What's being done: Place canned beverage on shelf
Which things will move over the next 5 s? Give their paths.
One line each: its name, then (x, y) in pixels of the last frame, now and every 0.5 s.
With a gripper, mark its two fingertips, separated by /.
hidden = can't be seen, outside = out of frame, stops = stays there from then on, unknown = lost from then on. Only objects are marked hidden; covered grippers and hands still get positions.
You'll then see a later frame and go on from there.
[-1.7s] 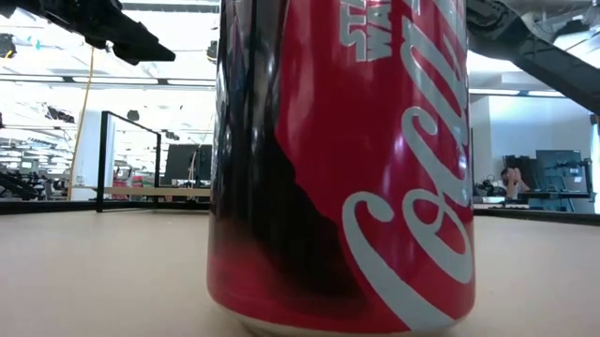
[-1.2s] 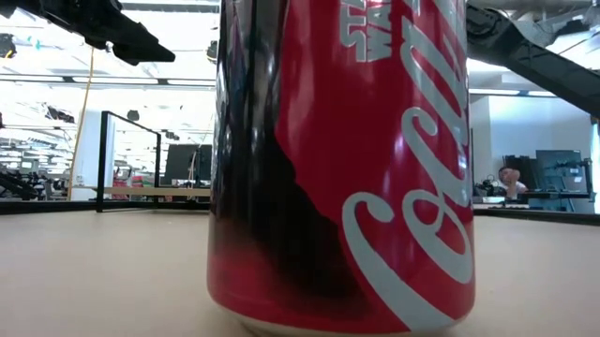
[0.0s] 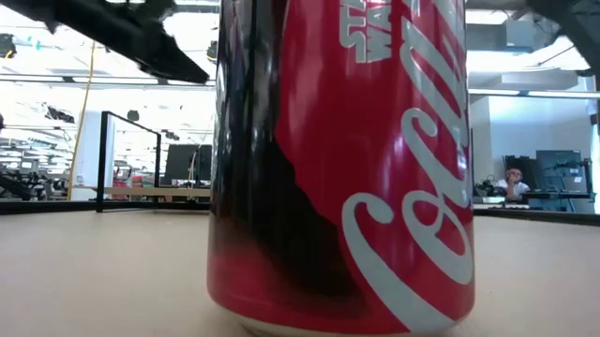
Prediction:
robot's left gripper: (210, 82)/(213, 80) (222, 142)/(226, 142) (232, 166)/(232, 166) (246, 165)/(246, 165) (247, 163)/(247, 163) (251, 160)/(251, 160) (257, 155)/(257, 155) (255, 145)/(255, 145) (218, 61)/(218, 61) (173, 15)/(173, 15) (159, 48)/(155, 45)
robot's right gripper: (313, 50)/(314, 66) (377, 29)/(371, 51) (392, 68)/(388, 86) (389, 85)/(387, 102) (386, 80)/(384, 98) (384, 78)/(382, 97) (385, 79)/(382, 96) (384, 77)/(383, 98) (385, 5)/(371, 52) outside outside

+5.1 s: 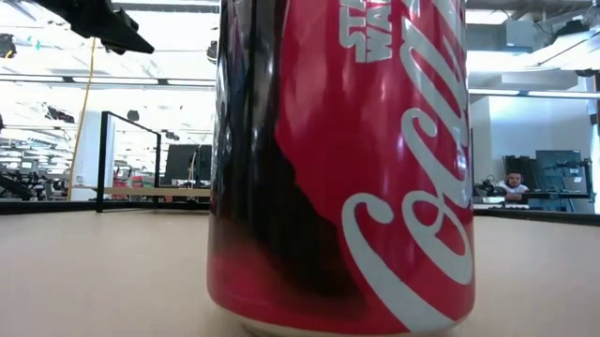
red Star Wars Coca-Cola can: (342, 131) (342, 131) (341, 131) (339, 131) (337, 131) (279, 39) (255, 77) (229, 142) (171, 195) (96, 193) (51, 191)
robot's left gripper: (154, 49)/(148, 45) (138, 46)/(127, 38) (137, 47)/(126, 40) (137, 47)/(126, 41) (137, 47)/(126, 41) (137, 47)/(125, 41) (136, 45)/(123, 39) (136, 46)/(123, 39) (136, 54)/(120, 46) (158, 90)/(134, 80) (94, 96)/(46, 79)
robot's right gripper: outside outside outside/(265, 27) outside/(264, 16) outside/(274, 7) outside (261, 29)/(257, 47) (235, 81)/(239, 92) (286, 27)/(278, 43) (364, 29)/(355, 41) (395, 56)/(383, 67)

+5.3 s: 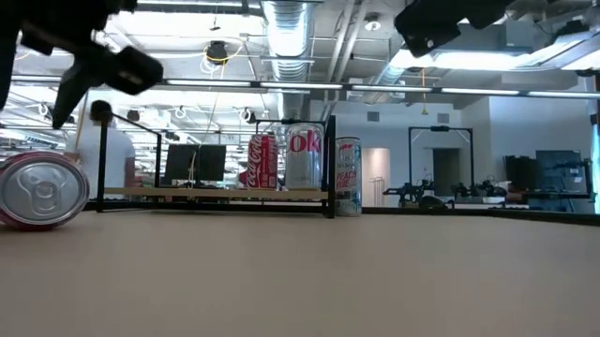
red Star Wars Coca-Cola can: (37, 191) (74, 192) (147, 194) (196, 195) (236, 196) (220, 197) (208, 196) (198, 196) (187, 196) (164, 195) (158, 184)
robot's left gripper: (56, 127)/(5, 112) (109, 159)/(90, 160) (180, 128)/(156, 130) (216, 148)/(188, 145) (240, 203)/(215, 210) (228, 198)/(205, 199) (208, 201)/(181, 196) (219, 200)/(197, 196) (206, 204)/(185, 200) (203, 208)/(174, 205) (178, 222)/(151, 223)
robot's right gripper: (406, 36)/(391, 48) (393, 44)/(380, 55) (393, 46)/(380, 57) (395, 48)/(382, 58) (392, 99)/(378, 107) (389, 83)/(374, 91) (388, 83)/(374, 92) (387, 83)/(374, 92) (387, 83)/(374, 92) (387, 83)/(373, 92) (384, 78)/(371, 87)

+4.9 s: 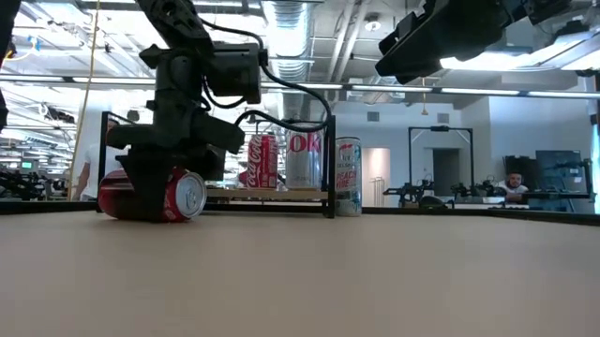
red Star Wars Coca-Cola can: (152, 195) (181, 142) (203, 68) (222, 75) (256, 133) (292, 198) (306, 198) (320, 198) (328, 198) (325, 198) (294, 122)
robot's left gripper: (176, 224)/(145, 224) (218, 180)/(192, 169) (255, 52)/(226, 24) (259, 58)/(246, 34) (265, 88)/(249, 65) (264, 91)/(249, 69) (278, 114)/(269, 106) (313, 133)/(301, 134) (340, 193)/(328, 204) (322, 217)/(310, 227) (313, 139)/(298, 136)
robot's right gripper: (386, 82)/(372, 91) (377, 81)/(365, 90) (364, 55)/(352, 65) (337, 47)/(327, 55) (308, 93)/(301, 98) (307, 97)/(302, 105) (303, 105)/(301, 110) (379, 31)/(370, 42) (417, 27)/(405, 38) (422, 34)/(409, 45) (419, 35)/(406, 46)

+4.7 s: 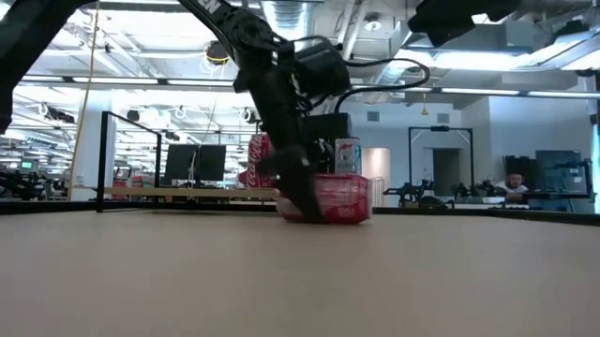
red Star Wars Coca-Cola can: (324, 198) (273, 71) (230, 25) (234, 70) (235, 73) (235, 77) (235, 85) (234, 84) (232, 72) stops
robot's left gripper: (317, 215)/(303, 223) (305, 71)/(281, 49) (250, 38)/(238, 20) (255, 83)/(252, 74) (255, 86)/(252, 79) (255, 89)/(252, 84) (252, 95)/(254, 95) (240, 81)/(250, 101) (235, 61)/(244, 90) (229, 61)/(239, 89) (234, 56)/(244, 84)
robot's right gripper: (419, 37)/(406, 47) (415, 23)/(403, 36) outside (282, 7)/(287, 18) (267, 5)/(278, 28) (247, 38)/(256, 61) (245, 48)/(259, 74) (230, 59)/(260, 88) (228, 53)/(259, 84) (230, 54)/(260, 86) (229, 50)/(256, 83)

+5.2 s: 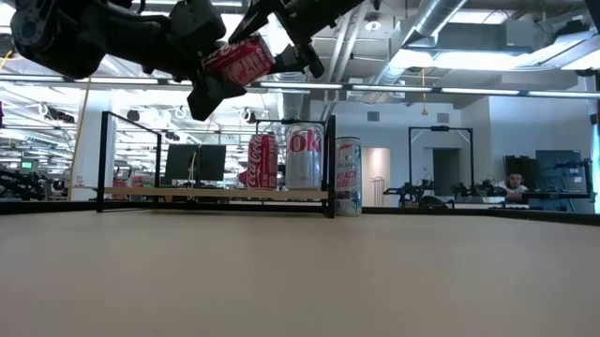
red Star Wars Coca-Cola can: (230, 68) (228, 72) (233, 67) (241, 58) (249, 48) (265, 47) (265, 57) (252, 90) (253, 139) (256, 155) (259, 155)
robot's left gripper: (234, 58)/(244, 86) (232, 60)/(241, 88) (231, 61)/(240, 89) (232, 61)/(241, 89) (219, 44)/(235, 79) outside/(203, 13) outside outside outside outside outside
robot's right gripper: (230, 53)/(255, 83) (231, 58)/(259, 89) (229, 54)/(257, 86) (232, 57)/(255, 83) (252, 43)/(272, 65) (273, 37)/(289, 53) (271, 46)/(284, 63) (258, 81)/(269, 93) (258, 133)/(264, 135) (261, 150)/(264, 146) (265, 152)/(268, 148)

